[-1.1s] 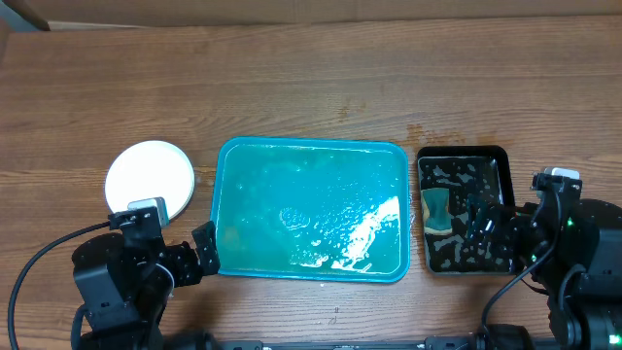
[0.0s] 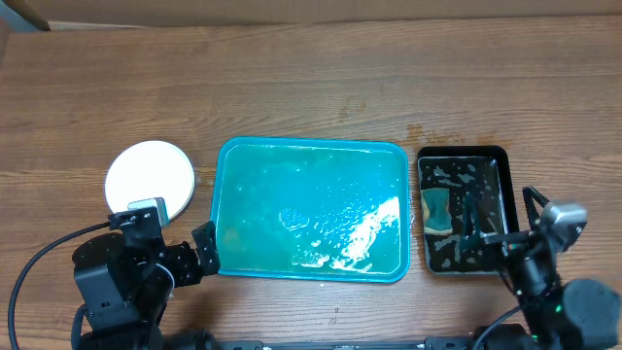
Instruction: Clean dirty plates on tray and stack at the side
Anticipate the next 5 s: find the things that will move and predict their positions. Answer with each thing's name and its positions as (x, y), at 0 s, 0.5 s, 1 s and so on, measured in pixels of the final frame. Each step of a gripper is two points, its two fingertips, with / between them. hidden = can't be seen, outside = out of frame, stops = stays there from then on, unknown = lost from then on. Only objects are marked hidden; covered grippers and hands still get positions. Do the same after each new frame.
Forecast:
robot's left gripper: (158, 235)/(211, 225) (158, 235)/(211, 225) (158, 235)/(211, 225) (158, 235)/(211, 225) (158, 235)/(211, 225) (175, 228)/(228, 228) (189, 197)/(242, 206) (196, 202)/(247, 212) stops
robot's right gripper: (468, 196)/(526, 189) (454, 195)/(507, 185) (445, 202)/(498, 194) stops

